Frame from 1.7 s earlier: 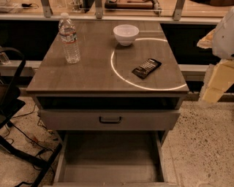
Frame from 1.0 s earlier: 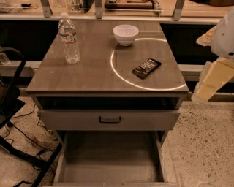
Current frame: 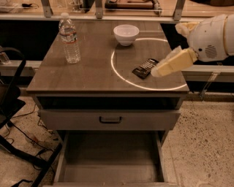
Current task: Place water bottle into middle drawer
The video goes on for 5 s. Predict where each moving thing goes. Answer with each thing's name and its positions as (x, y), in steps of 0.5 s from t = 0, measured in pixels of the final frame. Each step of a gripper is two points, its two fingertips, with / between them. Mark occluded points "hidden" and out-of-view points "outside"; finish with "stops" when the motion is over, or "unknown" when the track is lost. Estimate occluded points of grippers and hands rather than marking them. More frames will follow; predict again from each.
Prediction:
robot gripper with yellow fingers: (153, 73)/(176, 27) (132, 67)/(158, 23) (111, 61)/(139, 19) (90, 56)/(119, 16) (70, 53)/(98, 18) (56, 49)/(83, 19) (53, 44)/(80, 19) (56, 37)/(70, 23) (58, 34)/(65, 25) (57, 35)/(63, 25) (57, 32)/(63, 22)

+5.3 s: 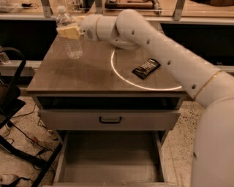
clear plastic water bottle: (69, 34) (86, 31) (103, 29) (123, 53) (145, 84) (143, 95) (141, 106) (135, 133) (130, 148) (125, 152) (121, 152)
robot gripper with yellow fingers: (57, 30)/(64, 19) (73, 28)/(80, 16) (88, 26)/(97, 13) (108, 51)/(119, 35) (131, 83)/(143, 66) (130, 93)/(141, 77) (128, 104)/(139, 89) (125, 132)/(134, 116) (123, 151)/(129, 134) (119, 154)/(125, 137) (115, 154)/(121, 138)

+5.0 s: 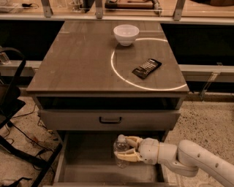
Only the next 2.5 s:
clear plastic water bottle: (121, 152) (115, 152) (111, 154) (107, 155) (106, 154) (106, 153)
robot gripper with yellow fingers: (115, 154)/(121, 138) (110, 155)/(114, 139) (106, 157)/(110, 141) (104, 158)/(107, 143) (103, 158)/(106, 143) (102, 157)/(106, 141)

